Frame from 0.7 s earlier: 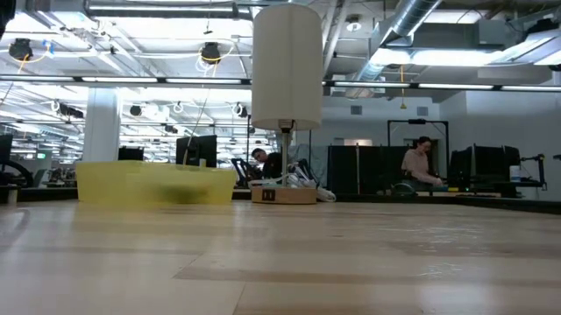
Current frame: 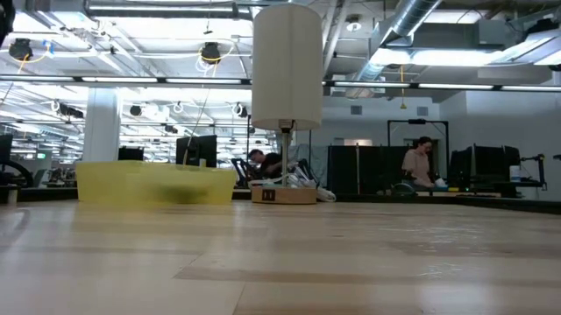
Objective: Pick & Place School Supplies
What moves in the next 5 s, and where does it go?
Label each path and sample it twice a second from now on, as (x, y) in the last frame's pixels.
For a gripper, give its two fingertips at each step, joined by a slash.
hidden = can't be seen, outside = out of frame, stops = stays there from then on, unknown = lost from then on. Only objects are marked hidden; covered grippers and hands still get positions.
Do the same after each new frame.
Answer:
robot's left gripper: outside outside outside outside outside outside outside outside (178, 79)/(174, 76) (184, 85)/(181, 81) (158, 16)/(153, 12)
robot's right gripper: outside outside outside outside outside (465, 20)/(460, 36) (466, 62)/(453, 83) (453, 124)/(442, 139) (434, 137)/(429, 149) (430, 139)/(427, 150) (421, 120)/(417, 131)

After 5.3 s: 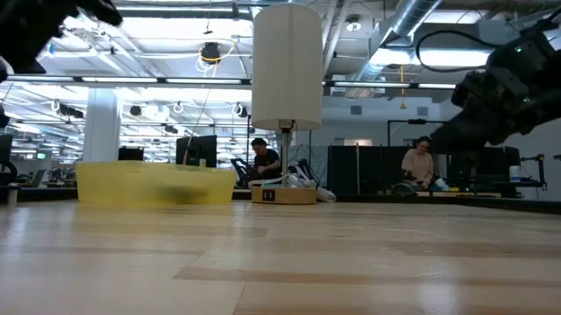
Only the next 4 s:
robot's left gripper: outside outside outside outside outside (104, 40)/(97, 34) (109, 49)/(102, 43) stops

